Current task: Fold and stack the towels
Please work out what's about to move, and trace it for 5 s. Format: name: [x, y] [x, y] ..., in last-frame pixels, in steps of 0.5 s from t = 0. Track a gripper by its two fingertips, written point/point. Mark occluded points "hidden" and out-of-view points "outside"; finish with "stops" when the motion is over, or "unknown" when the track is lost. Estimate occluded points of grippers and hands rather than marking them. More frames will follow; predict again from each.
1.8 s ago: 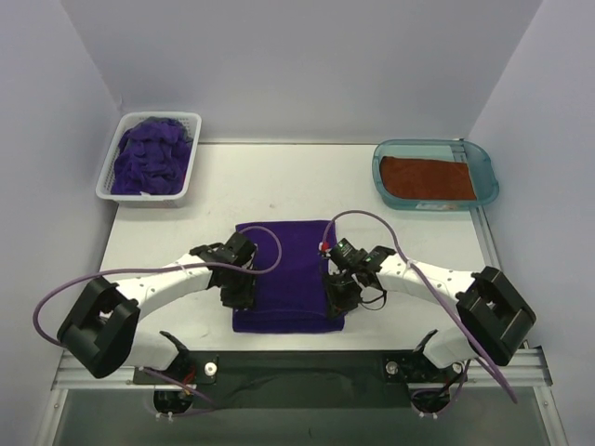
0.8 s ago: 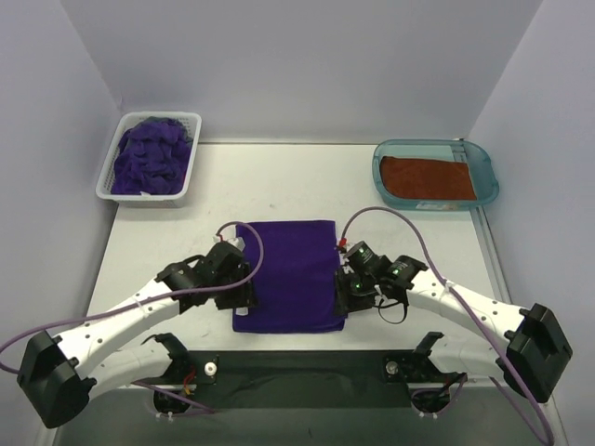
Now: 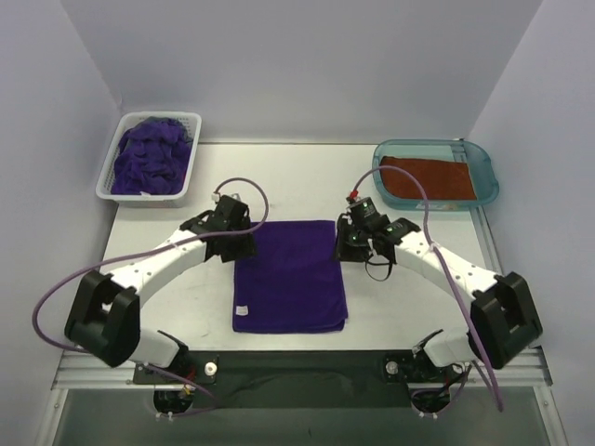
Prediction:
purple towel: [287, 277] [286, 273] [290, 261] [294, 249] [294, 249] [294, 249] [294, 249] [294, 250] [295, 256] [295, 261] [296, 264]
robot's left gripper: [240, 257]/[257, 252] [248, 234]/[263, 229] [258, 213]/[272, 206] [232, 240]/[252, 232] [228, 295]/[249, 290] [239, 293]/[245, 292] [244, 294]/[246, 293] [246, 293]/[248, 292] [241, 301]/[242, 300] stops
robot's right gripper: [332, 257]/[336, 257] [326, 229]/[329, 230] [335, 189]/[338, 190] [339, 231]/[346, 233] [348, 281]/[356, 286] [344, 283]/[351, 288] [345, 285]/[347, 287] [342, 272]/[342, 272] [348, 305]/[348, 305] [342, 284]/[342, 284] [348, 319]/[348, 319]

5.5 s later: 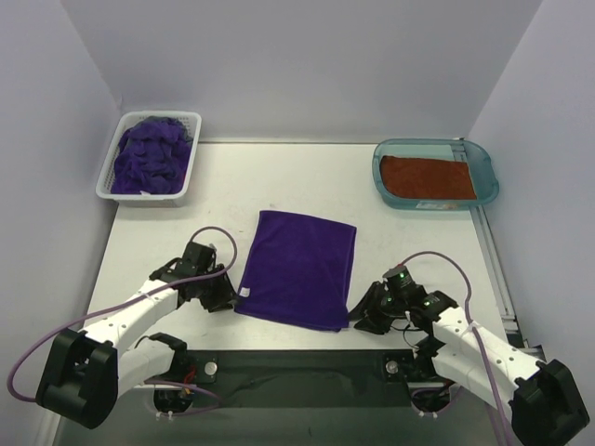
robot's left gripper: [231, 307]/[241, 301] [228, 285]/[250, 279] [295, 292]/[313, 301] [331, 306]/[342, 323] [338, 315]/[347, 334] [341, 327]/[342, 329] [339, 326]/[341, 330] [335, 313]/[343, 326] [340, 313]/[349, 329] [343, 323]/[343, 324] [341, 323]/[341, 324]
robot's right gripper: [346, 319]/[352, 325] [354, 263]/[358, 265] [354, 232]/[357, 233] [349, 229]/[353, 232] [349, 228]/[353, 231] [350, 229]/[354, 231] [352, 228]/[355, 231] stops

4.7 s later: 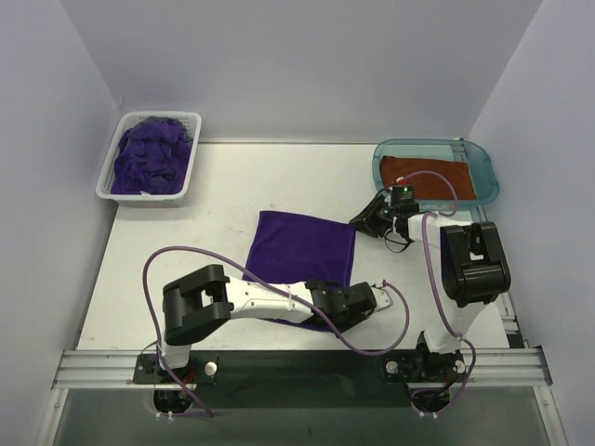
robot's left gripper: [343, 323]/[343, 324] [341, 323]/[341, 324] [340, 323]/[340, 324] [339, 323]/[339, 324] [339, 323]/[340, 324] [340, 323]/[340, 323] [338, 328]/[338, 328] [343, 330]/[344, 332] [340, 325]/[353, 347] [346, 300]/[364, 326] [260, 281]/[286, 287]
robot's right gripper: [351, 224]/[355, 227] [355, 225]/[358, 227] [354, 224]/[357, 227] [354, 231]/[357, 234] [352, 232]/[355, 234] [350, 229]/[352, 231] [351, 228]/[351, 228] [352, 229]/[352, 229] [350, 227]/[356, 231] [359, 218]/[369, 224] [373, 204]/[384, 209]

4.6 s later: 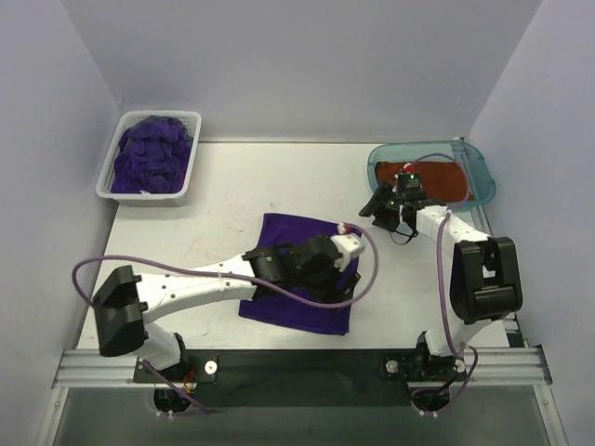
robot's left gripper: [326, 281]/[348, 302] [257, 284]/[282, 287] [247, 307]/[272, 305] [232, 246]/[258, 243] [237, 234]/[257, 234] [235, 233]/[255, 233] [236, 233]/[255, 233] [240, 230]/[254, 231] [241, 230]/[256, 233] [243, 221]/[260, 228] [249, 218]/[263, 225]
robot's right gripper: [361, 216]/[372, 222] [373, 203]/[384, 208] [350, 221]/[362, 221] [340, 226]/[351, 224] [338, 232]/[349, 230] [338, 232]/[343, 231] stops

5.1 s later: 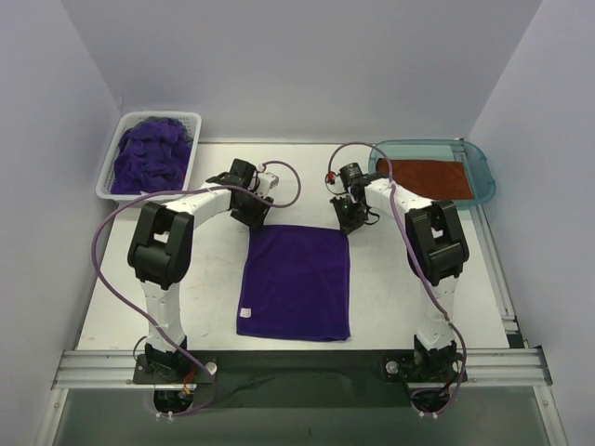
purple towel: [296, 283] [294, 283] [293, 282] [292, 281] [293, 267] [300, 200] [305, 198] [312, 254] [305, 242] [302, 236] [303, 246]
robot's left gripper: [249, 221]/[262, 228] [249, 223]/[259, 229] [246, 223]/[257, 229] [250, 227]/[251, 227] [247, 218]/[248, 218] [236, 157]/[237, 157] [231, 175]/[232, 175] [241, 205]/[242, 206] [249, 186]/[250, 186] [248, 193]/[249, 193] [248, 224]/[248, 224]
robot's right gripper: [342, 234]/[342, 234] [342, 234]/[342, 234] [342, 234]/[342, 234] [341, 234]/[341, 234] [343, 218]/[343, 218] [358, 149]/[358, 149] [380, 167]/[380, 167] [370, 182]/[370, 182] [354, 191]/[354, 191] [356, 189]/[356, 189] [360, 216]/[360, 216]

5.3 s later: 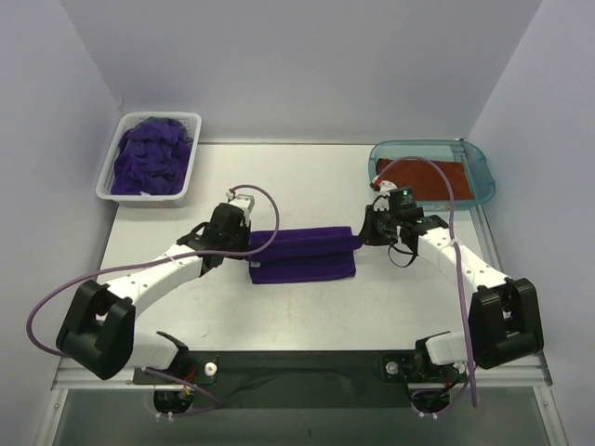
robot's left gripper: [247, 247]/[247, 247] [248, 265]/[251, 265] [241, 253]/[265, 253] [264, 257]/[282, 257] [257, 285]/[274, 286] [262, 268]/[276, 267] [246, 277]/[260, 272] [260, 236]/[277, 230] [251, 237]/[265, 229] [251, 234]/[265, 228] [246, 279]/[258, 273]
robot's right gripper: [359, 237]/[359, 237] [356, 266]/[356, 266] [347, 251]/[358, 251] [337, 251]/[343, 252] [343, 273]/[347, 274] [335, 256]/[340, 257] [354, 271]/[358, 273] [334, 218]/[340, 221] [337, 226]/[342, 230] [339, 226]/[345, 229] [339, 277]/[345, 280]

